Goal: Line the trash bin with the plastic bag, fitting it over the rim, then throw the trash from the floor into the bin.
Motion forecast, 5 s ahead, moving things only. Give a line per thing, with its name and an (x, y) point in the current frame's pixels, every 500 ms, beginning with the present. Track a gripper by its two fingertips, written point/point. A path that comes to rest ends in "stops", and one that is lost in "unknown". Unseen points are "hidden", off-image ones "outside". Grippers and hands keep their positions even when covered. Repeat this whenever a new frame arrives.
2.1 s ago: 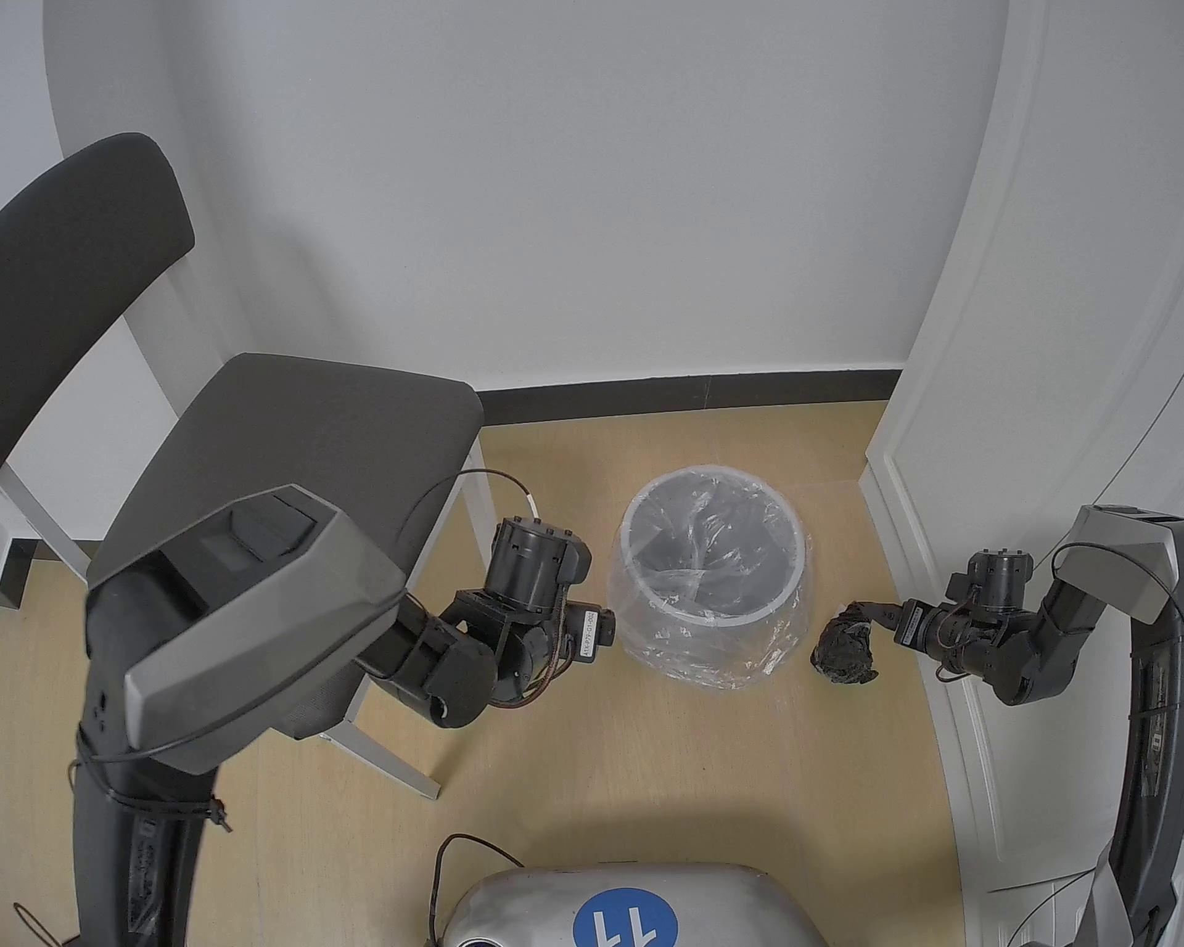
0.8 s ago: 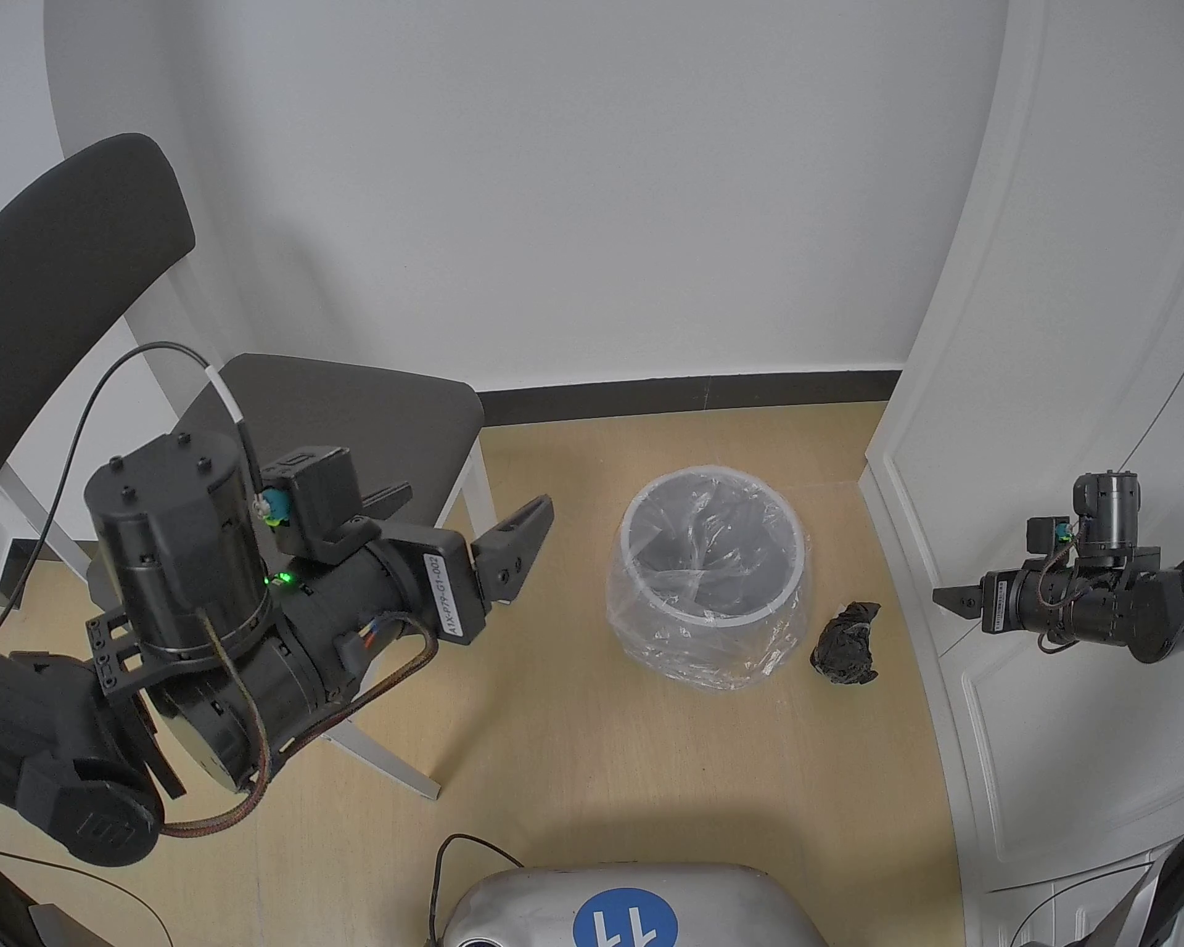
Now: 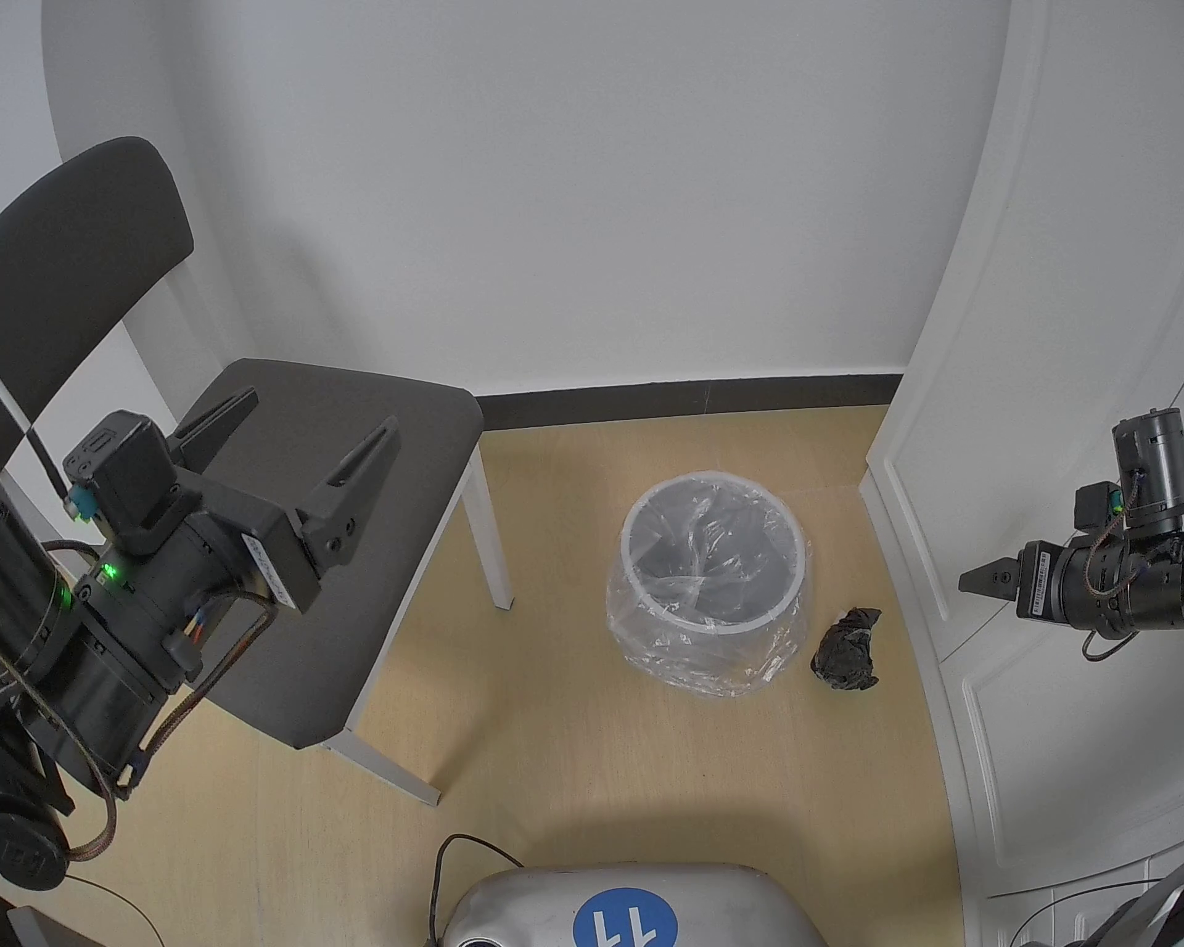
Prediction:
robot's left gripper: (253, 401)/(389, 430) (223, 361)/(357, 376) (214, 357)/(347, 375) (245, 390)/(378, 418) (252, 396)/(385, 425) (253, 396)/(386, 425) (255, 400)/(388, 430) (258, 402)/(391, 433) stops
robot's right gripper: (965, 584)/(1039, 600) (926, 584)/(1000, 598) (864, 603)/(931, 616) (843, 646)/(902, 659) (838, 624)/(893, 648) (826, 632)/(881, 654) (828, 642)/(884, 662) (829, 652)/(885, 670) (856, 659)/(859, 660) stops

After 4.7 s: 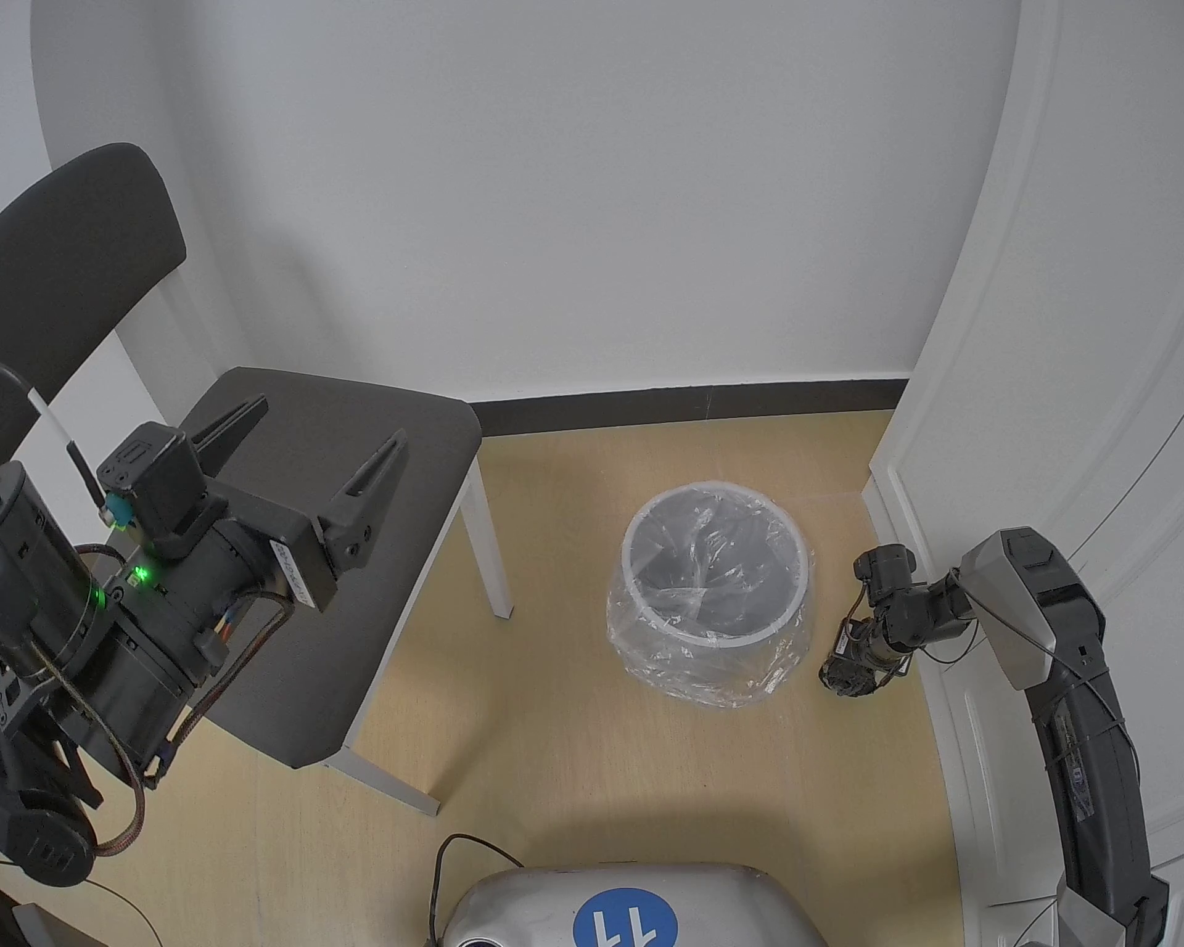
crumpled black plastic trash: (853, 662) (855, 657) (875, 638) (894, 620) (911, 592) (902, 539) (835, 543) (767, 548) (730, 578) (746, 626) (744, 631)
white round trash bin: (712, 588) (712, 588) (712, 588) (712, 588) (712, 588) (712, 588) (712, 588) (712, 588) (712, 588) (726, 606) (726, 611)
robot's left gripper: (264, 408)/(398, 442) (264, 401)/(400, 434) (252, 285)/(398, 299) (195, 260)/(338, 274) (148, 292)/(276, 304) (93, 404)/(164, 415) (19, 385)/(49, 404) (39, 412)/(83, 445) (43, 418)/(90, 454) (56, 431)/(110, 475) (58, 433)/(113, 477)
robot's right gripper: (858, 657)/(861, 658) (862, 650)/(865, 652) (872, 628)/(875, 629) (901, 596)/(905, 598) (939, 576)/(942, 578) (929, 533)/(934, 532) (849, 506)/(854, 504) (771, 528)/(775, 526) (736, 578)/(740, 576) (754, 651)/(758, 649) (782, 634)/(786, 632)

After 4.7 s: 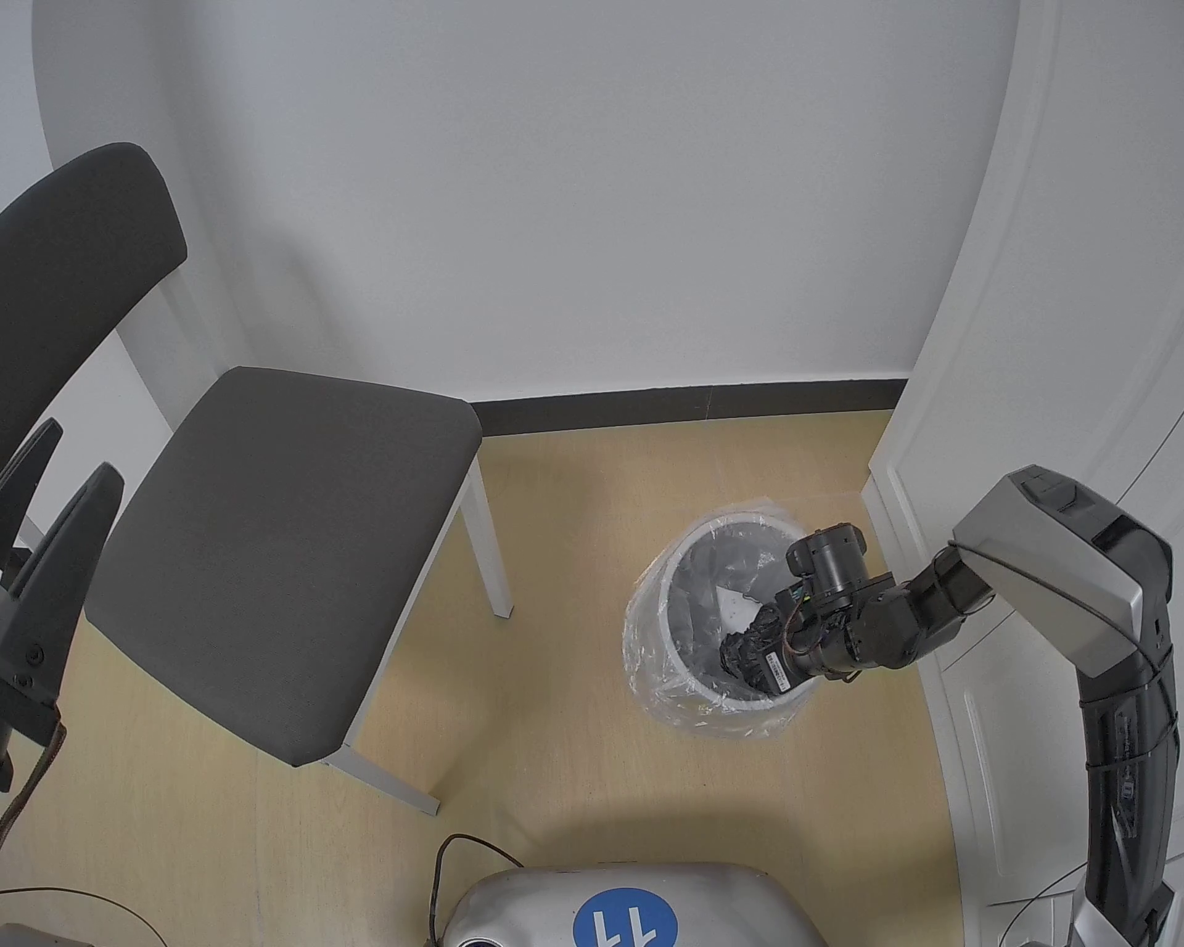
crumpled black plastic trash: (760, 645) (733, 621) (706, 596) (700, 596) (706, 596) (713, 603) (708, 600) (702, 596) (703, 599) stops
white round trash bin: (734, 618) (721, 607) (707, 596) stops
clear plastic bag: (727, 621) (715, 613) (703, 604) stops
robot's left gripper: (57, 433)/(112, 477) (59, 433)/(115, 479) (69, 438)/(130, 485) (83, 447)/(147, 493) (87, 450)/(153, 498) (90, 452)/(157, 500) (94, 455)/(162, 503) (92, 452)/(159, 498) (91, 451)/(157, 496) (86, 448)/(149, 493) (92, 458)/(158, 506)
robot's right gripper: (778, 657)/(782, 655) (775, 624)/(779, 622) (729, 605)/(733, 604) (704, 601)/(709, 600) (710, 589)/(714, 588) (719, 600)/(723, 599) (700, 592)/(704, 592) (702, 586)/(707, 586) (664, 581)/(740, 583) (662, 536)/(742, 540) (710, 505)/(795, 509)

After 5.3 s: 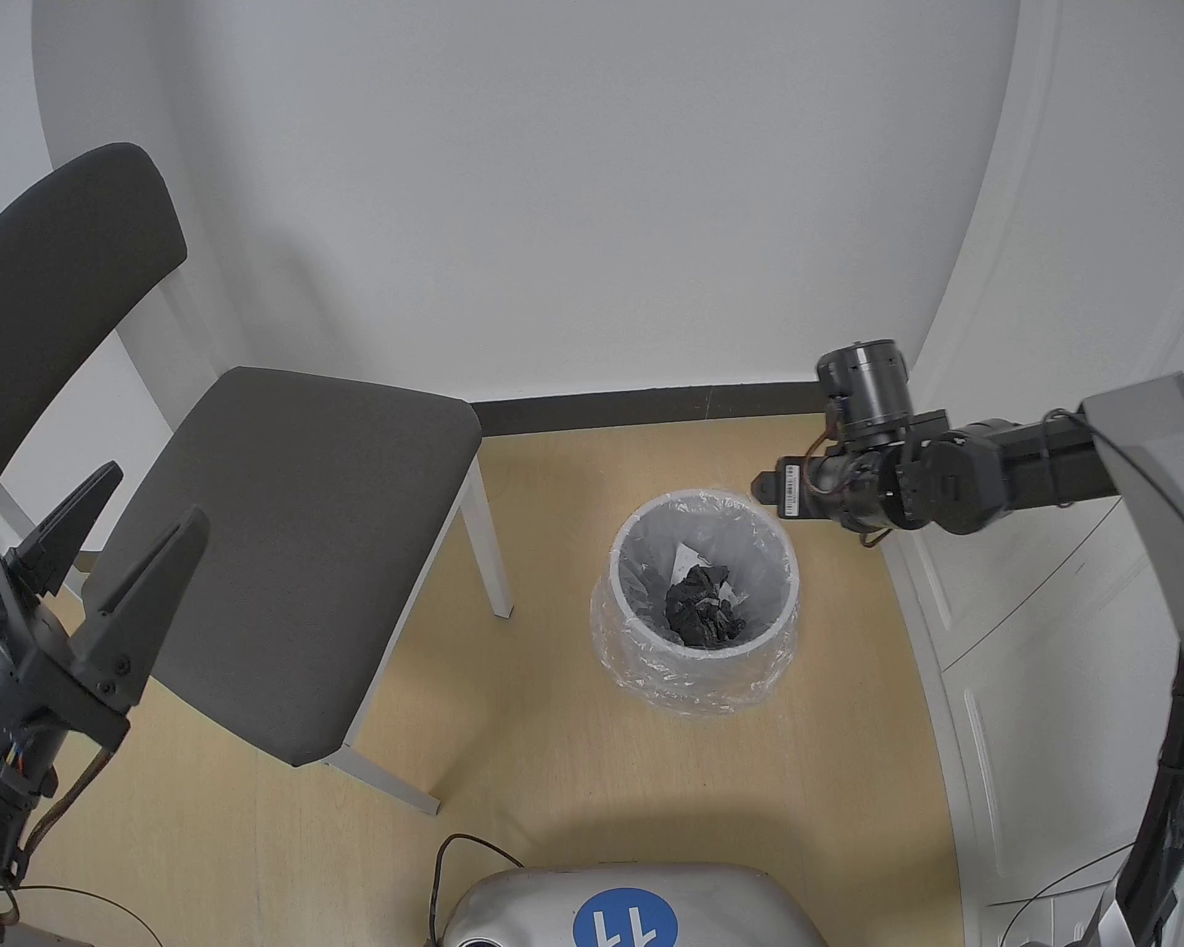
robot's left gripper: (118, 475)/(199, 518) (114, 444)/(210, 440) (83, 454)/(174, 440) (31, 406)/(115, 377) outside/(39, 391) outside outside outside outside (16, 775)/(93, 801) (42, 787)/(124, 826)
robot's right gripper: (759, 489)/(847, 490) (879, 501)/(966, 492) (1044, 501)/(1116, 500) (1167, 472)/outside outside outside outside outside outside outside outside

